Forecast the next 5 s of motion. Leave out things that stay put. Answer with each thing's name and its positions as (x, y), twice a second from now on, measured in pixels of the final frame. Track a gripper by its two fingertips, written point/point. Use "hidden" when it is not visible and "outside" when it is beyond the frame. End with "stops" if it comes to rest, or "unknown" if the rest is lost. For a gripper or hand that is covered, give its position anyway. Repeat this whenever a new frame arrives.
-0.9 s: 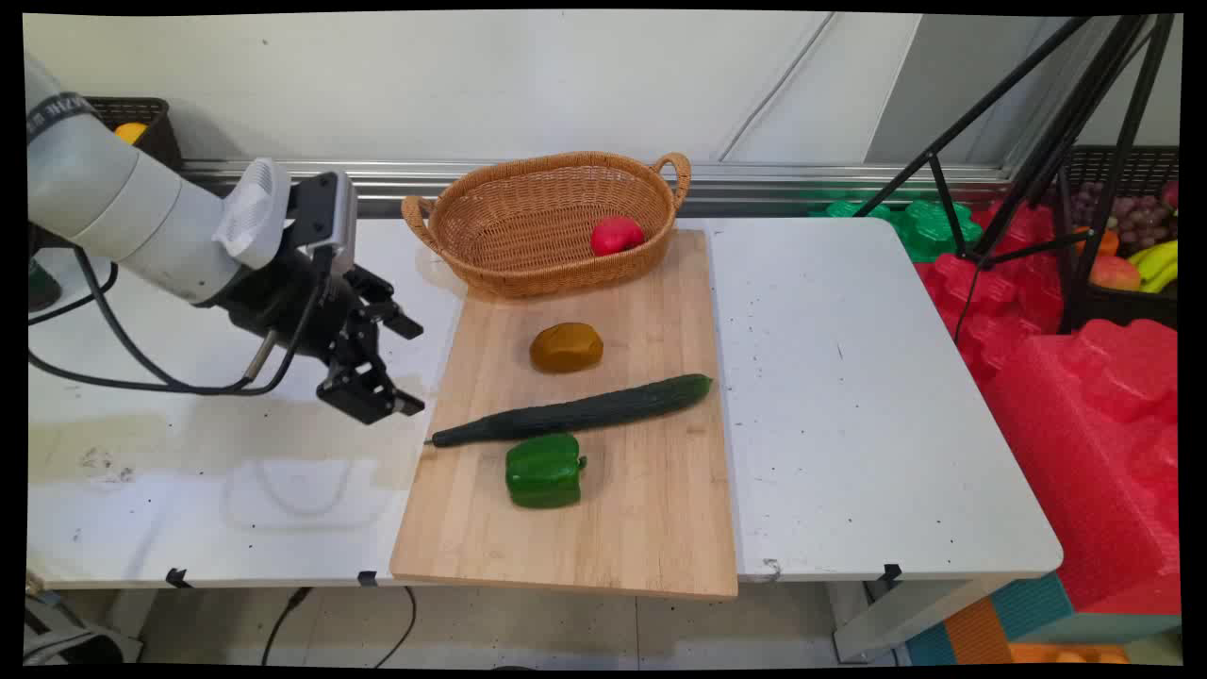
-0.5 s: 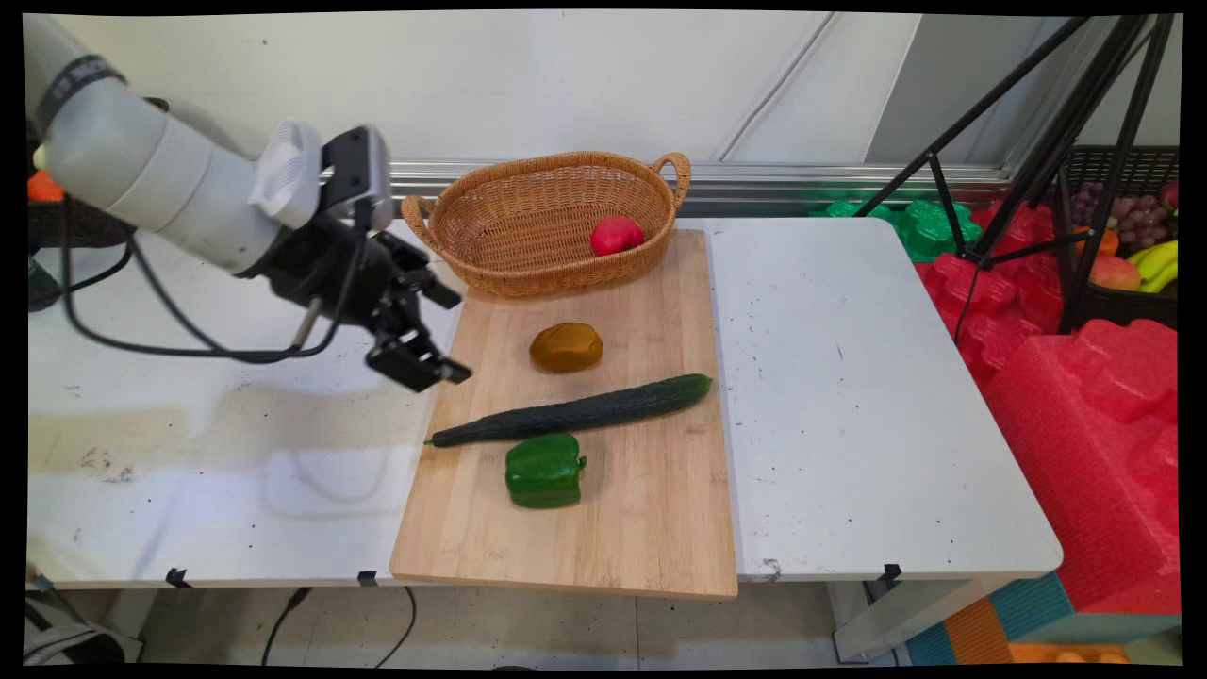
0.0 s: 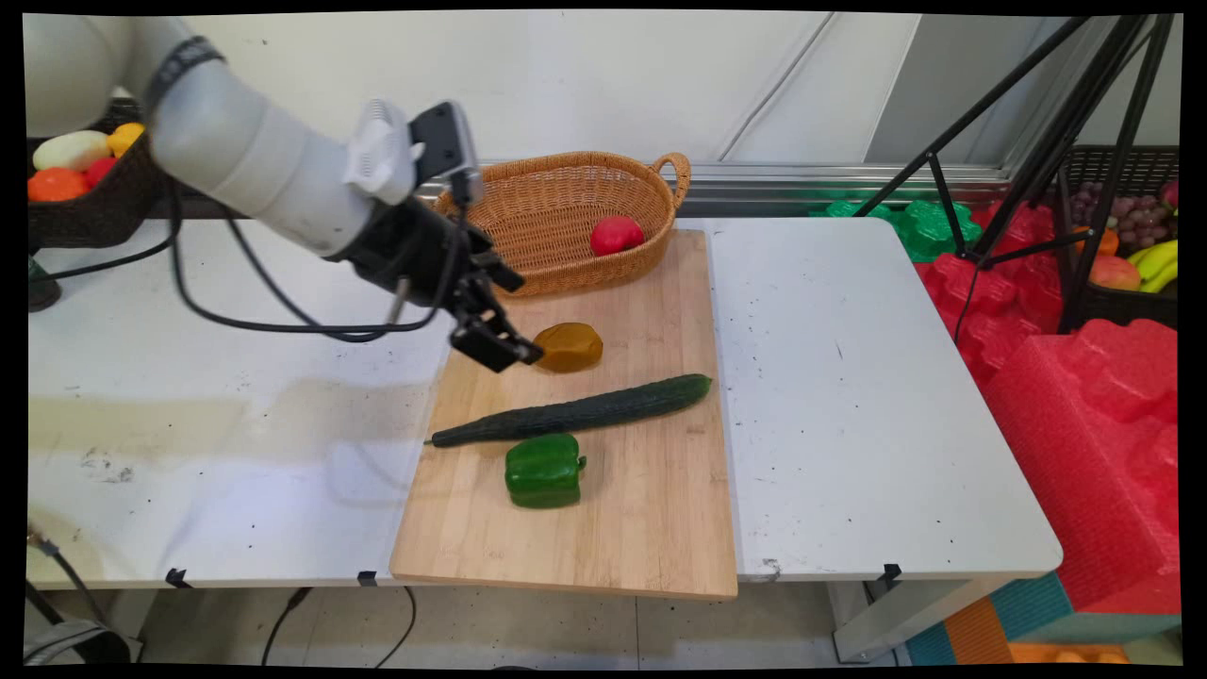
dark green cucumber: (575, 411) (575, 411) (575, 411) (575, 411) (579, 406) (588, 377) (587, 287) (573, 157) (565, 138) (565, 140) (573, 158)
black robot gripper: (539, 355)/(522, 283) (592, 365)/(570, 293) (624, 394)/(606, 331) (639, 422)/(625, 363) (642, 423)/(633, 375) (644, 381)/(638, 349) (648, 285)/(639, 253) (631, 136)/(620, 104) (619, 115)/(604, 87) (617, 115)/(600, 91) (624, 134)/(607, 111)

